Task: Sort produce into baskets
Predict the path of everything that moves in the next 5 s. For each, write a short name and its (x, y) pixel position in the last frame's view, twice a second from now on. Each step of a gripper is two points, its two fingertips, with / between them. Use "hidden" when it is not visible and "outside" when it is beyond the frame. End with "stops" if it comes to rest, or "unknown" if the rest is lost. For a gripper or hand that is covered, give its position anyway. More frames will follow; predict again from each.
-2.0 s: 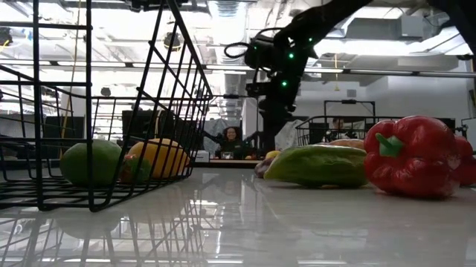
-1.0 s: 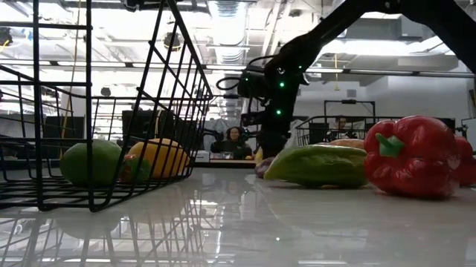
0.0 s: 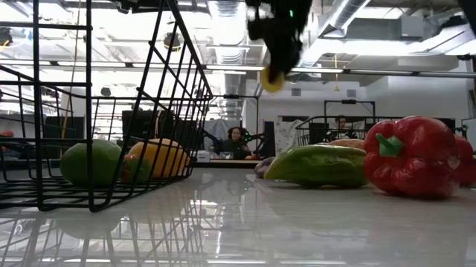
yellow lemon: (272, 79) (209, 115) (146, 151) stops
long green pepper: (321, 165) (321, 165) (321, 165) (321, 165) (324, 166) (322, 165) (320, 165) (233, 49) (170, 59) (88, 136) (69, 155)
robot's left gripper: (171, 8)/(178, 5) outside outside outside outside outside stops
robot's right gripper: (267, 81)/(272, 87) (170, 22)/(170, 45) (194, 56)/(196, 65) (310, 117)/(296, 125) (326, 155)/(309, 157) (329, 158)/(315, 158) (321, 154)/(313, 154) (242, 41)/(241, 43) (176, 17)/(177, 27) (250, 65)/(251, 68) (266, 147)/(271, 148)

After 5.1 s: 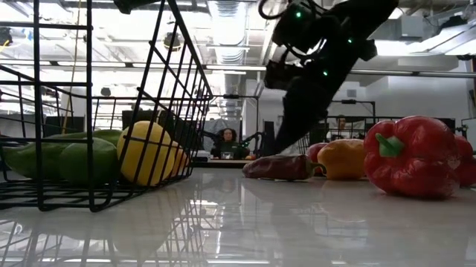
dark red chili pepper: (281, 168) (286, 150) (291, 133) (304, 92) (329, 84) (342, 103) hidden hidden hidden hidden hidden
yellow-orange pepper: (347, 159) (347, 159) (346, 159) (346, 159) (346, 159) (346, 159) (346, 159) (346, 159) (346, 159) (335, 155) (307, 91)
robot's right gripper: (269, 149)/(273, 151) (266, 176)/(269, 173) (272, 169)/(273, 167) (278, 66)/(282, 66) (320, 79)/(324, 73) (332, 99)/(340, 90) (329, 102)/(332, 100) (330, 129)/(329, 121) (336, 142)/(335, 136) (344, 170)/(342, 161) (306, 102)/(310, 96)

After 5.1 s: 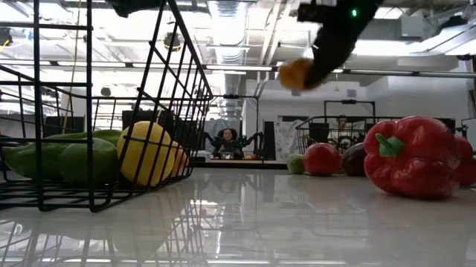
yellow-orange pepper: (300, 75) (323, 112) (346, 148) hidden hidden hidden hidden hidden hidden hidden hidden
small red bell pepper: (454, 161) (454, 161) (454, 161) (454, 161) (455, 162) (439, 145) (379, 95) (348, 107) (353, 147) (354, 156) (354, 156)
robot's right gripper: (304, 86)/(311, 77) (349, 108)/(353, 94) (346, 113)/(352, 96) (384, 100)/(378, 100) (446, 157)/(427, 153) (459, 167)/(441, 162) (349, 78)/(346, 80) (344, 84)/(351, 70) (325, 87)/(334, 85) (317, 138)/(318, 131) (317, 155)/(312, 138)

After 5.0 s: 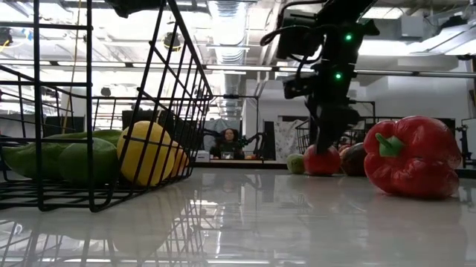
red tomato: (322, 159) (321, 158) (287, 111) (221, 34) hidden hidden hidden hidden hidden hidden hidden
pale green round fruit: (297, 164) (297, 164) (297, 164) (297, 164) (297, 164) (297, 164) (297, 164) (297, 160) (262, 110) (189, 48) (158, 124)
robot's right gripper: (317, 155)/(312, 138) (334, 173)/(326, 155) (307, 153)/(304, 141) outside/(215, 23) (196, 22)/(198, 46) (276, 125)/(276, 117) (296, 166)/(290, 156) (301, 170)/(295, 160) (273, 128)/(266, 121) (180, 19)/(179, 26) (186, 23)/(182, 34)

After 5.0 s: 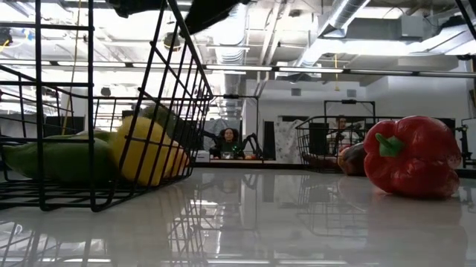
yellow lemon: (142, 151) (121, 154) (101, 157) (88, 159) stops
pale green round fruit: (158, 124) (158, 138) (158, 152) (158, 161) stops
large red bell pepper: (412, 156) (412, 156) (412, 156) (425, 157) (444, 158) (447, 158) (454, 158) (460, 159) (464, 159) (468, 156) (469, 148)
dark green lime: (82, 162) (70, 162) (59, 162) (52, 162) stops
robot's right gripper: (186, 23)/(182, 34) (385, 84)/(330, 97) (402, 130)/(343, 130) (387, 133)/(350, 133) (412, 169)/(379, 165) (394, 159)/(375, 157) (388, 149)/(375, 151) (413, 167)/(395, 167) (390, 159)/(380, 158) (429, 171)/(415, 171) (431, 170)/(427, 171)

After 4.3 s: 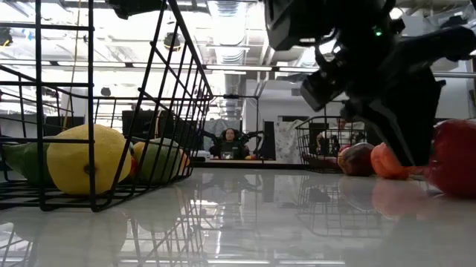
large red bell pepper: (467, 159) (469, 151) (470, 143) (414, 100) (358, 56) (373, 122) (385, 156) hidden hidden hidden hidden
robot's right gripper: (419, 167)/(406, 166) (432, 170)/(425, 171) (434, 156)/(430, 156) (353, 86)/(351, 86) (330, 39)/(330, 38) (342, 72)/(345, 68) (346, 92)/(350, 93) (392, 137)/(387, 130) (395, 151)/(385, 137) (395, 154)/(387, 144) (398, 158)/(392, 149)

